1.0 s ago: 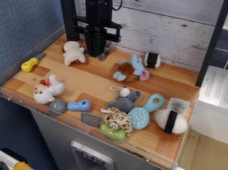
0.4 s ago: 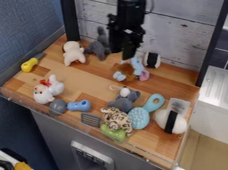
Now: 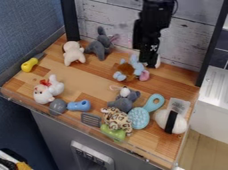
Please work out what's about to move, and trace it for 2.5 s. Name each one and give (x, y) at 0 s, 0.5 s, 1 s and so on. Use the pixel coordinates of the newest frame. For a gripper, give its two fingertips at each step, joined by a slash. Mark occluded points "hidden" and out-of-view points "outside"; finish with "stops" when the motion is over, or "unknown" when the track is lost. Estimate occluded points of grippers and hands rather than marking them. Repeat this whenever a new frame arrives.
blue and brown plush elephant: (131, 70) (131, 69) (129, 70) (125, 72) (120, 71) (120, 71)
black robot gripper: (138, 49)/(148, 64) (147, 53)/(154, 67) (142, 63)/(155, 75) (138, 70)/(149, 80) (138, 71)/(141, 74) (138, 70)/(141, 72)

